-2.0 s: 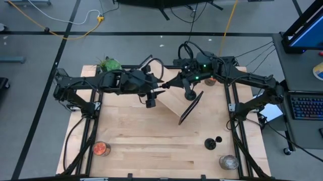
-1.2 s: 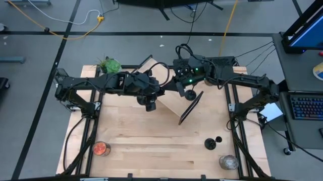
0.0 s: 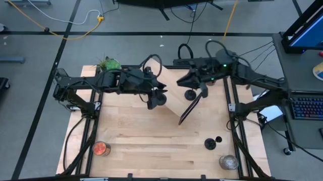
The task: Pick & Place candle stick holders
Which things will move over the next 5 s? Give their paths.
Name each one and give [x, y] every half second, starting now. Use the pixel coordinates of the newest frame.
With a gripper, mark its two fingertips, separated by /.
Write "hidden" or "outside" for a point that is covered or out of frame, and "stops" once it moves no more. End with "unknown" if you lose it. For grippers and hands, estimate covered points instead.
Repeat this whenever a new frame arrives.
short black candlestick holder: [161, 95] [173, 98] [175, 101] [173, 98] [178, 97] [183, 97] stops
robot's left gripper: [166, 85]/[167, 89] [178, 87]/[179, 90] [187, 89]/[188, 92] [188, 87]/[189, 89] [193, 88]/[194, 91] [196, 86]/[197, 89] [196, 87]/[197, 90] [196, 87]/[197, 91] [195, 87]/[197, 92] [194, 84]/[196, 91] [190, 81]/[193, 89]
robot's right gripper: [178, 84]/[177, 83] [191, 84]/[190, 82] [202, 84]/[201, 82] [205, 86]/[205, 84] stops

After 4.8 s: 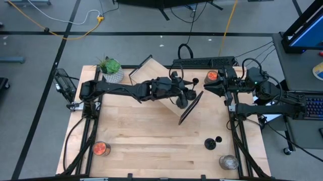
robot's left gripper: [193, 83]/[195, 90] [189, 78]/[191, 86] [178, 70]/[182, 78] [155, 79]/[160, 85] [142, 90]/[146, 96] [126, 86]/[129, 92] [122, 86]/[124, 92] [122, 86]/[124, 92] [122, 86]/[124, 92] [122, 86]/[124, 92] [121, 90]/[123, 95]
robot's right gripper: [204, 87]/[204, 86] [204, 87]/[204, 85] [204, 87]/[204, 85] [206, 96]/[205, 95] [205, 104]/[204, 103] [213, 120]/[213, 119] [224, 129]/[225, 128] [225, 130]/[227, 129] [224, 132]/[229, 130] [220, 136]/[225, 134] [222, 138]/[226, 136]

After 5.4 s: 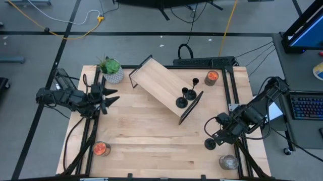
tall black candlestick holder: [213, 143] [213, 143] [213, 143] [208, 143] [198, 144] [189, 145] [178, 128] [176, 100] [179, 75] [182, 67] [182, 70]
robot's left gripper: [118, 91]/[119, 97] [115, 92]/[116, 98] [116, 99]/[115, 106] [116, 99]/[115, 106] [116, 99]/[114, 105] [118, 100]/[117, 106] [121, 102]/[121, 108] stops
robot's right gripper: [220, 139]/[225, 137] [218, 143]/[223, 141] [219, 142]/[223, 140] [218, 143]/[219, 143] [216, 143]/[217, 142] [199, 141]/[199, 141] [190, 123]/[190, 123] [192, 101]/[192, 101] [199, 71]/[199, 71] [194, 66]/[194, 66] [191, 66]/[192, 66]

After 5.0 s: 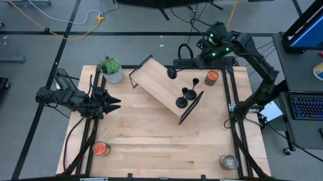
tall black candlestick holder: [182, 70] [183, 73] [183, 76] [183, 78] [182, 80] [181, 82] [182, 82] [182, 83] stops
robot's right gripper: [191, 66]/[192, 66] [193, 68]/[193, 68] [192, 71]/[192, 71] [192, 72]/[192, 71] [191, 73]/[191, 73] [190, 74]/[190, 74] [190, 74]/[190, 74] [189, 77]/[189, 76] [188, 77]/[189, 77] [187, 76]/[188, 75] [186, 75]/[186, 74]

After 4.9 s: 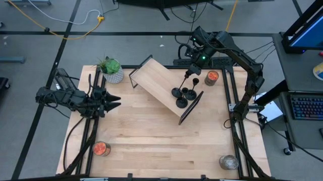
robot's right gripper: [186, 75]/[186, 74] [187, 74]/[187, 73] [187, 74]/[187, 74] [186, 74]/[186, 74] [188, 76]/[188, 76] [189, 75]/[189, 75] [189, 75]/[189, 75] [189, 75]/[189, 75] [189, 76]/[189, 75] [188, 74]/[188, 74] [197, 72]/[197, 72]

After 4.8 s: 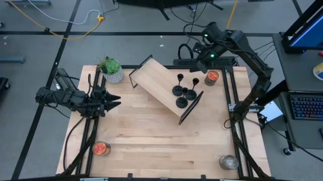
robot's right gripper: [190, 72]/[190, 71] [210, 70]/[210, 70] [225, 59]/[225, 59] [223, 56]/[223, 56] [219, 56]/[220, 56] [216, 64]/[221, 65] [216, 69]/[221, 70] [215, 71]/[220, 74] [216, 79]/[221, 81] [218, 80]/[219, 80] [221, 80]/[221, 80]

